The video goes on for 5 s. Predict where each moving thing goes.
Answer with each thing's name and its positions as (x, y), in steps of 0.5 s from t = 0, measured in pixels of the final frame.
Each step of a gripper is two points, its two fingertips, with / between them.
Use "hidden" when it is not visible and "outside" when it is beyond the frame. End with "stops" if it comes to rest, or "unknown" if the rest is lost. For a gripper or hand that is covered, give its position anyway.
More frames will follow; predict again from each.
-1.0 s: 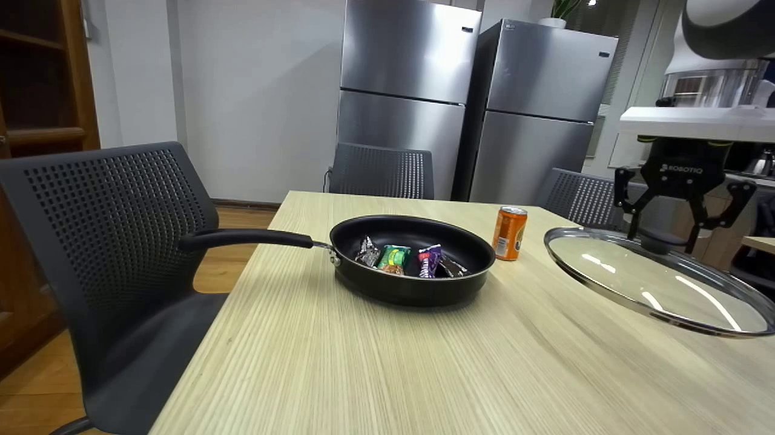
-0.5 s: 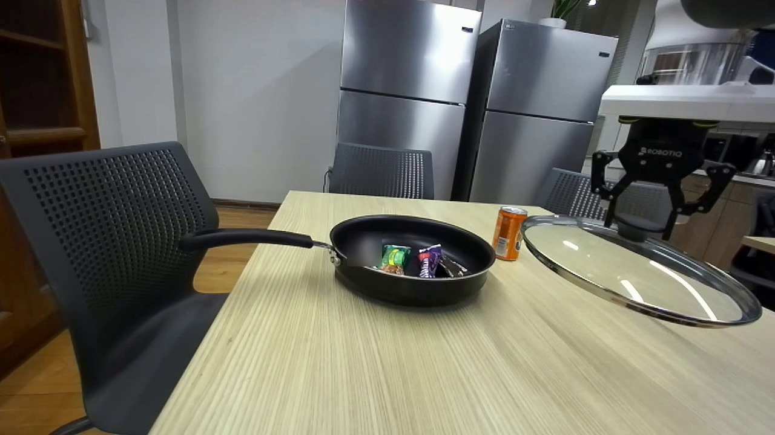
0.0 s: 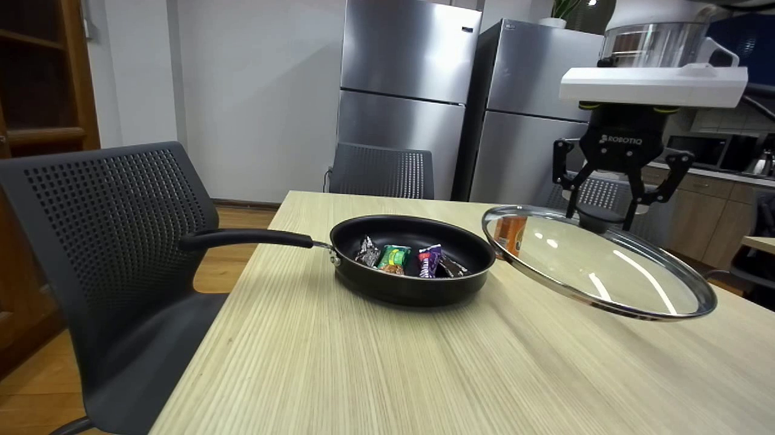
glass lid with black knob: (598, 260) (559, 244) (520, 228) (481, 216) (450, 217) (432, 224) (420, 227) (414, 234) (412, 241) stops
gripper: (622, 228)/(572, 217) (586, 219)/(537, 209) (547, 197)/(503, 188) (507, 185)/(467, 177) (470, 186)/(434, 180) (454, 199)/(421, 194) (439, 201)/(407, 196) (435, 210)/(404, 207) (431, 215)/(400, 212) (433, 216)/(401, 213) (442, 201)/(397, 198)

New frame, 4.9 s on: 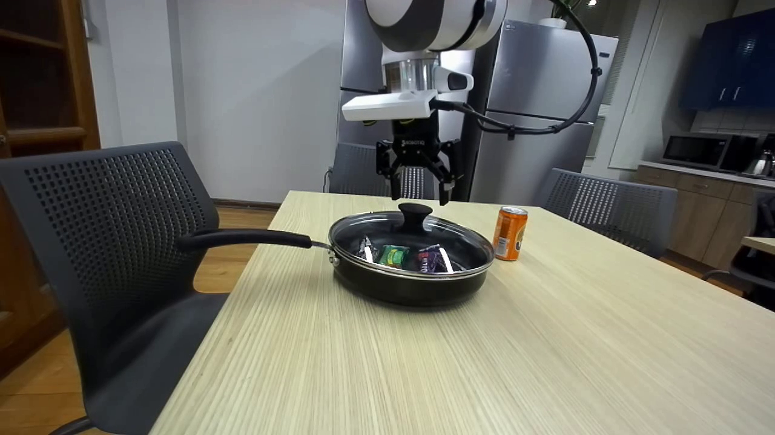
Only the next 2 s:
gripper: (442, 204)/(397, 200) (445, 188)/(399, 184) (469, 169)/(418, 162) (520, 170)/(458, 159) (527, 172)/(464, 161)

